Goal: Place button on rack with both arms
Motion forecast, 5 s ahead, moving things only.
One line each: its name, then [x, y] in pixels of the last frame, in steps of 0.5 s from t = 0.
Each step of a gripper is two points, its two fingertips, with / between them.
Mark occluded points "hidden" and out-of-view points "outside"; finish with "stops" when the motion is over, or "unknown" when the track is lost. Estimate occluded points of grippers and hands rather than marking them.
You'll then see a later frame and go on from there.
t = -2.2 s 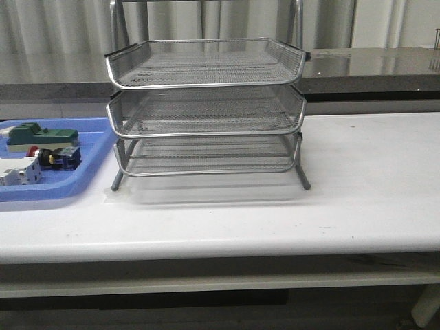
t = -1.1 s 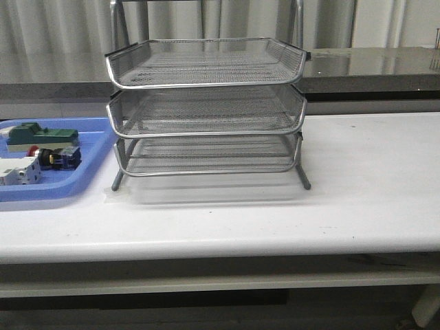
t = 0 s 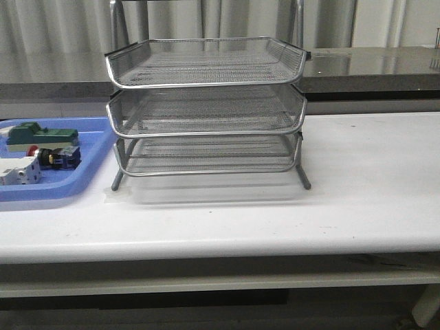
silver mesh tray: [206, 111] [206, 111] [206, 111] [206, 111] [205, 111] [204, 110] [202, 115] [202, 128] [204, 135] stops
robot's right gripper: outside [401, 107]/[402, 108] [330, 62]/[351, 85] [297, 106]/[314, 126] [278, 111]/[293, 130] [283, 117]/[287, 123] [284, 135]/[288, 140] [303, 159]/[308, 165] [315, 166]/[321, 173] [320, 120]/[348, 146] [392, 92]/[430, 111]

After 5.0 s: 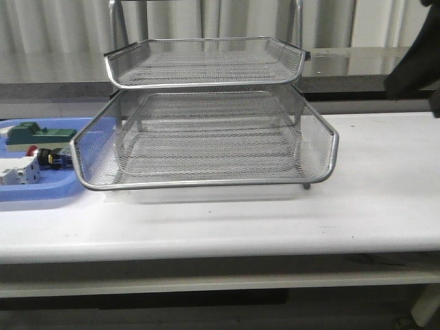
robot's left gripper: outside outside outside outside outside outside outside outside outside outside outside/[21, 64]
robot's right gripper: [392, 92]/[430, 111] outside outside outside outside stops

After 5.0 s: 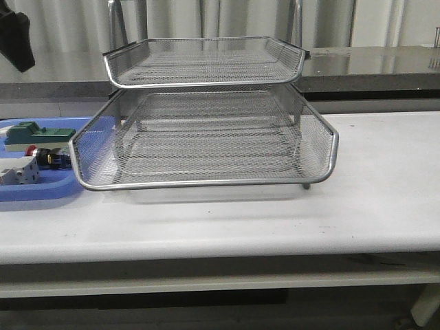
red push button switch: [54, 157] [54, 157] [54, 157] [54, 157] [51, 153] [47, 130] [35, 74] [10, 31] [69, 22] [144, 56] [180, 108]
robot's left gripper: outside/[21, 64] [39, 98]/[56, 114] [53, 138]/[67, 154] [55, 144]/[68, 160] [60, 157]/[71, 171] [62, 132]/[69, 140] [49, 74]/[62, 80] [11, 33]/[26, 37] [74, 17]/[87, 19] [176, 51]/[187, 56] [207, 119]/[219, 125]

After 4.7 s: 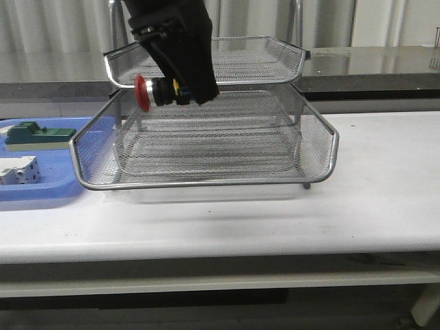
red push button switch: [171, 91] [186, 118] [191, 140] stops
robot's left gripper: [196, 90]/[208, 97] [210, 119]/[222, 125] [206, 117]/[227, 127] [215, 86]/[237, 93] outside outside outside outside outside outside outside

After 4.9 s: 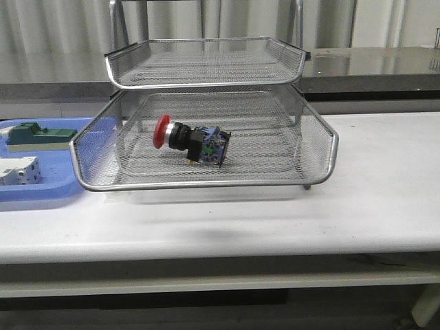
red push button switch: [192, 142] [192, 142] [192, 142] [192, 138] [192, 135] [192, 131] [194, 115] [195, 106] stops
silver mesh tray: [205, 137] [205, 137] [205, 137] [205, 135] [205, 134] [206, 132] [206, 119] [206, 111] stops
robot's right gripper: outside outside outside [306, 184]/[306, 184] [230, 236]/[230, 236] [227, 208]/[227, 208] [235, 165]/[235, 165] [242, 159]/[242, 159] [268, 106]/[268, 106] outside outside

